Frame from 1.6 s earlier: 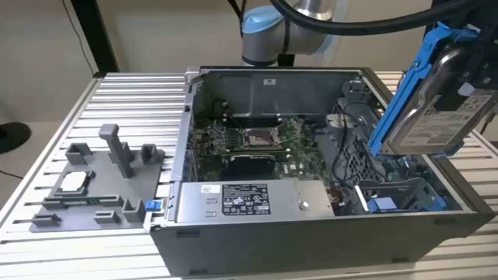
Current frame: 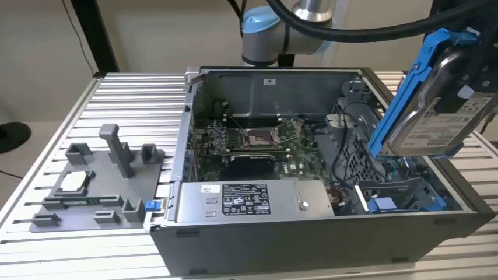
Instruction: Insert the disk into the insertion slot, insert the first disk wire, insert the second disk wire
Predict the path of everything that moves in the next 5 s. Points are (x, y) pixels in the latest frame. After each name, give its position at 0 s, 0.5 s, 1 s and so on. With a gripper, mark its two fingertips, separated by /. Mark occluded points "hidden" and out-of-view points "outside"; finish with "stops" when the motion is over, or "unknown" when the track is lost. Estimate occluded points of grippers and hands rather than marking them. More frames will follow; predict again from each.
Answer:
hard disk in blue caddy: (441, 100) (441, 108) (441, 116) (440, 123) (436, 130) (432, 136) (428, 141) (425, 146) (423, 150) (420, 155) (417, 159)
gripper: (434, 102)/(434, 102) (436, 112)/(436, 112) (437, 118)/(437, 118) (436, 124)/(436, 124) (431, 130)/(431, 130) (428, 136)/(428, 136) (425, 141)/(425, 141) (424, 146)/(424, 146) (420, 151)/(420, 151) (417, 156)/(417, 156) (413, 159)/(413, 159)

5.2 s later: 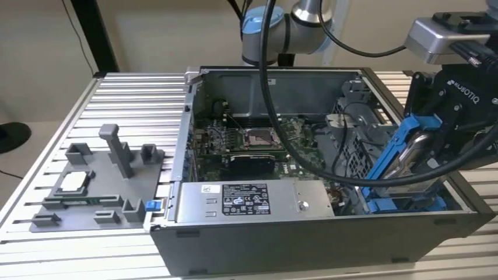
hard disk in blue caddy: (416, 161) (413, 165) (407, 174) (399, 186) (398, 187) (398, 187) (392, 197) (388, 203) stops
gripper: (412, 161)/(412, 161) (409, 165)/(409, 165) (407, 167)/(407, 167) (407, 167)/(407, 167) (407, 167)/(407, 167) (407, 167)/(407, 167) (397, 138)/(432, 187) (398, 136)/(434, 186) (399, 134)/(435, 184) (402, 130)/(439, 180) (405, 125)/(443, 175)

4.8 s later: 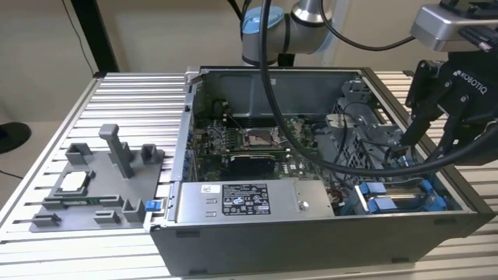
gripper: (404, 127)/(442, 177) (406, 124)/(445, 173) (406, 124)/(445, 173) (406, 124)/(445, 173) (406, 123)/(445, 172) (406, 121)/(444, 169) (400, 117)/(435, 162) (393, 113)/(426, 156) (392, 117)/(427, 159) stops

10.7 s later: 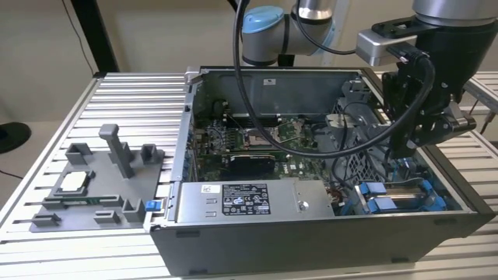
gripper: (385, 126)/(422, 164) (385, 125)/(422, 164) (385, 126)/(422, 164) (385, 126)/(421, 165) (384, 126)/(421, 165) (383, 126)/(420, 165) (383, 126)/(420, 165) (397, 151)/(397, 151) (405, 151)/(405, 151) (411, 152)/(411, 152) (413, 154)/(413, 154)

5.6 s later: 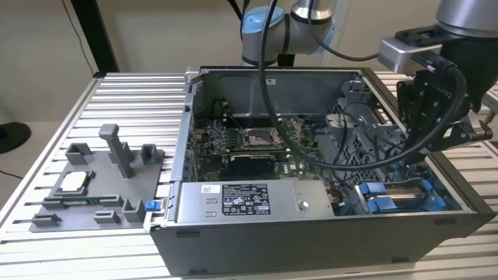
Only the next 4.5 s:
gripper: (411, 156)/(411, 156) (411, 157)/(411, 157) (410, 157)/(410, 157) (411, 157)/(411, 157) (412, 155)/(412, 155) (415, 159)/(415, 159) (418, 165)/(418, 165) (415, 169)/(415, 169) (419, 171)/(419, 171) (418, 171)/(418, 171)

